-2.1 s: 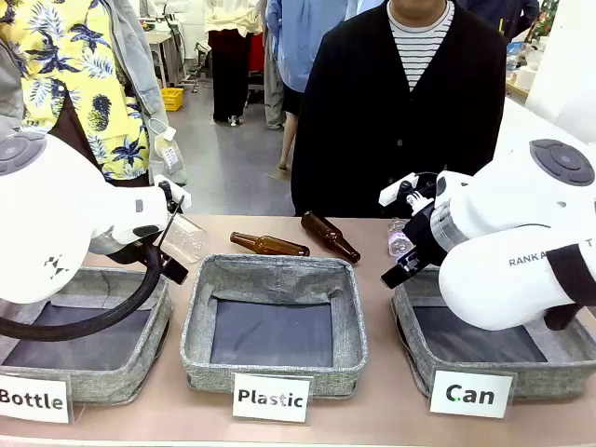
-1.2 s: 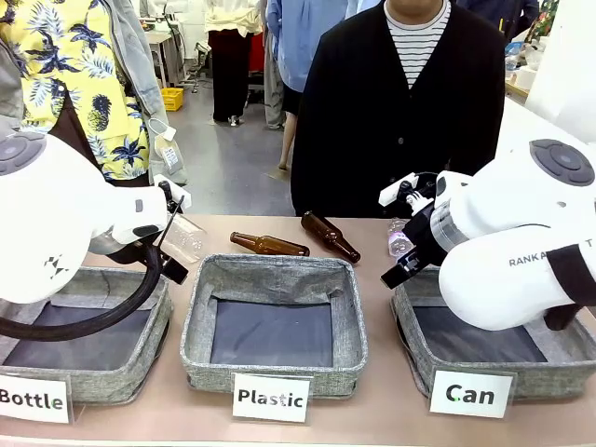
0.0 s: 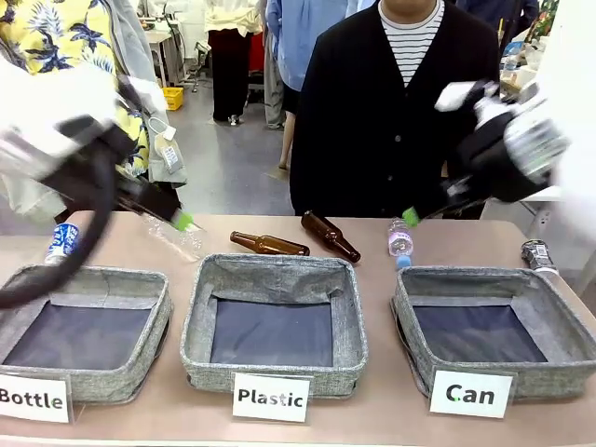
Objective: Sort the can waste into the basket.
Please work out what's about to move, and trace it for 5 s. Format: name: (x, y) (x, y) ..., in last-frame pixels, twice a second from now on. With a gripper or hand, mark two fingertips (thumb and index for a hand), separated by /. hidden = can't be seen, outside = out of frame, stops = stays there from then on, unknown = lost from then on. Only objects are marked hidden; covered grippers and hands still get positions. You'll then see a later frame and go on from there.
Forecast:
small plastic bottle with pink label: (400, 243) (400, 243) (400, 243) (400, 243) (402, 231) (376, 252) (331, 299) (307, 325) (301, 333) stops
hand on the right: outside (405, 188)/(401, 204) (400, 188)/(404, 197) (385, 229)/(394, 243) (383, 223)/(399, 235) (356, 242)/(372, 254) (310, 287)/(322, 302) (313, 291)/(333, 306) (355, 252)/(371, 263) (414, 192)/(415, 195) outside
robot's left gripper: (186, 227)/(149, 210) outside outside outside outside outside outside (3, 163)/outside (40, 184)/outside (67, 217)/(22, 228) (82, 232)/(40, 245)
robot's right gripper: (448, 209)/(406, 219) (583, 153)/(565, 126) outside outside outside stops

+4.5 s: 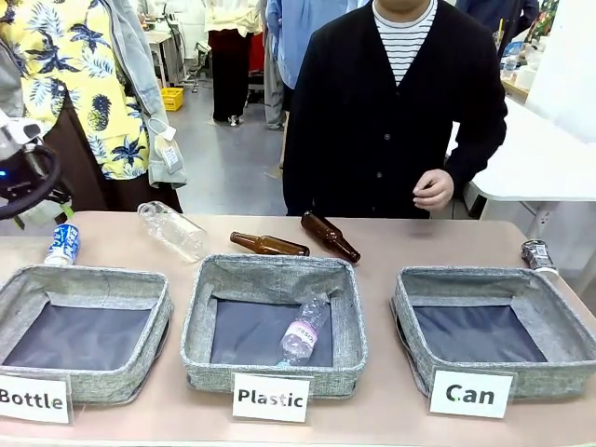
blue drink can: (62, 246) (62, 246) (62, 246) (64, 245) (63, 240) (43, 202) (9, 223) (2, 236) (17, 221) (36, 185) (33, 172)
large clear plastic bottle: (174, 231) (174, 231) (174, 231) (174, 231) (174, 231) (174, 231) (174, 231) (173, 230) (173, 230) (181, 225) (212, 229)
hand on the left: outside outside outside outside (328, 214)/(319, 221) (344, 162)/(340, 171) (300, 173)/(291, 185) (235, 205)/(206, 217) (196, 223)/(156, 237) (204, 214)/(168, 235) (241, 205)/(200, 239)
robot's left gripper: (67, 217)/(22, 228) (82, 232)/(40, 245) (86, 245)/(46, 256) (72, 251)/(65, 252) (75, 246)/(57, 251) (64, 198)/(46, 203) (4, 228)/outside outside outside (112, 197)/(113, 183) outside

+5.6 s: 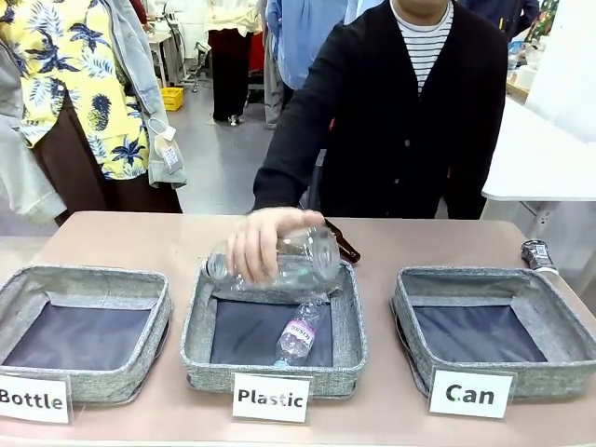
blue drink can: hidden (51, 205) hidden (4, 199) (172, 229) (341, 259) (479, 281) (493, 270) (508, 259) (515, 292) (473, 333)
small plastic bottle with pink label: (300, 334) (323, 331) stops
large clear plastic bottle: (275, 262) (277, 332) (262, 327) stops
hand on the left: (322, 220)/(273, 277) (305, 259)/(254, 305) (304, 185)/(291, 203) (339, 163)/(336, 171) outside outside outside outside outside outside (339, 230)/(328, 241)
robot's left gripper: outside (61, 219)/(73, 205) outside outside (143, 207)/(153, 190) (368, 280)/(375, 262) (511, 298)/(518, 277) (515, 294)/(520, 273) (527, 272)/(527, 252) (530, 278)/(530, 236) (532, 274)/(531, 225)

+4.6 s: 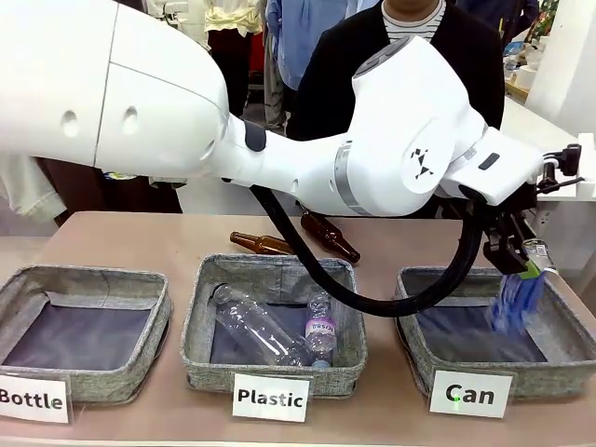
blue drink can: (517, 300) (462, 342) (464, 340) (466, 338) stops
dark brown glass bottle: (330, 236) (330, 236) (288, 228) (246, 221) (205, 214) (117, 296) (123, 325) (126, 331) (119, 332) (126, 331) (126, 331)
hand on the left: outside (339, 230)/(328, 241) (301, 229)/(283, 240) (264, 229)/(238, 239) (226, 228)/(193, 237) (148, 288)/(106, 282) (152, 304)/(107, 311) (172, 257)/(142, 268) (266, 186)/(254, 198) (329, 190)/(326, 197) outside
robot's left gripper: (533, 274)/(532, 240) (532, 274)/(531, 225) (528, 274)/(525, 225) (546, 218)/(531, 172) (395, 151)/(373, 111) (355, 190)/(338, 147) (348, 195)/(332, 154) (344, 190)/(328, 150) (217, 154)/(197, 140) (46, 139)/(55, 174) (9, 195)/(32, 230)
robot's right gripper: outside outside outside outside (594, 237)/(582, 206) outside/(591, 199) outside outside (502, 211)/(504, 157) (437, 206)/(452, 157) (460, 221)/(464, 190)

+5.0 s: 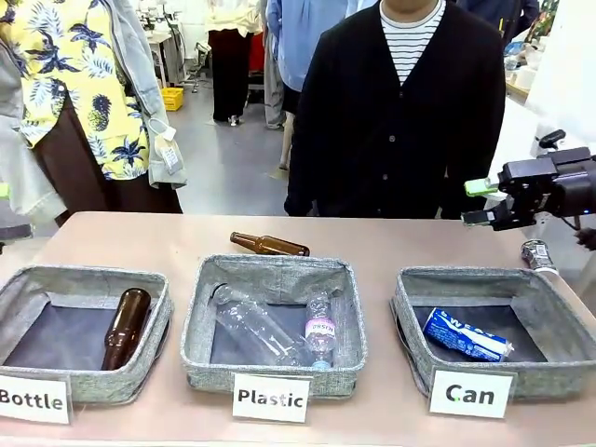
amber glass bottle: (270, 245) (270, 245) (270, 245) (270, 245) (270, 245) (270, 245) (270, 245) (237, 253) (181, 267) (126, 281) (84, 300)
hand on the left: outside outside outside (344, 187)/(342, 194) (350, 157)/(346, 169) (301, 230)/(283, 246) (298, 239)/(275, 251) (259, 254)/(234, 261) (196, 275)/(171, 274) (133, 295)/(107, 287) (122, 285)/(97, 280)
robot's left gripper: (9, 195)/(32, 230) (0, 179)/(23, 216) (0, 180)/(23, 217) (1, 180)/(23, 217) (0, 180)/(23, 217) (0, 180)/(23, 217) (0, 180)/(23, 218) (0, 180)/(23, 218) (0, 181)/(23, 218) outside outside
robot's right gripper: (460, 221)/(464, 190) (451, 220)/(459, 186) (451, 220)/(459, 186) (508, 214)/(497, 207) outside/(594, 197) outside outside outside outside/(591, 204) stops

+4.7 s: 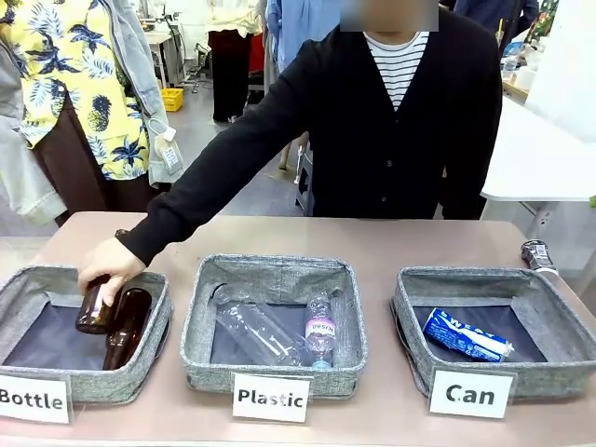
black drink can: (539, 258) (539, 258) (539, 258) (539, 258) (539, 258) (539, 258) (539, 258) (540, 258) (544, 253) (555, 239) (566, 225)
amber glass bottle: (103, 287) (71, 310) (45, 328) stops
hand on the left: (108, 304)/(82, 292) (131, 273)/(108, 271) (172, 233)/(154, 240) (286, 156)/(281, 167) (329, 183)/(330, 193) outside outside outside outside outside outside
robot's left gripper: outside outside outside outside outside/(4, 242) outside stops
robot's right gripper: outside/(593, 204) outside/(589, 204) outside/(560, 215) (590, 239)/(549, 228) (585, 246)/(543, 236) (573, 257)/(532, 247) (559, 265)/(519, 257) (550, 271)/(525, 267) (543, 274)/(525, 271) (545, 268)/(530, 266) (581, 228)/(568, 230)

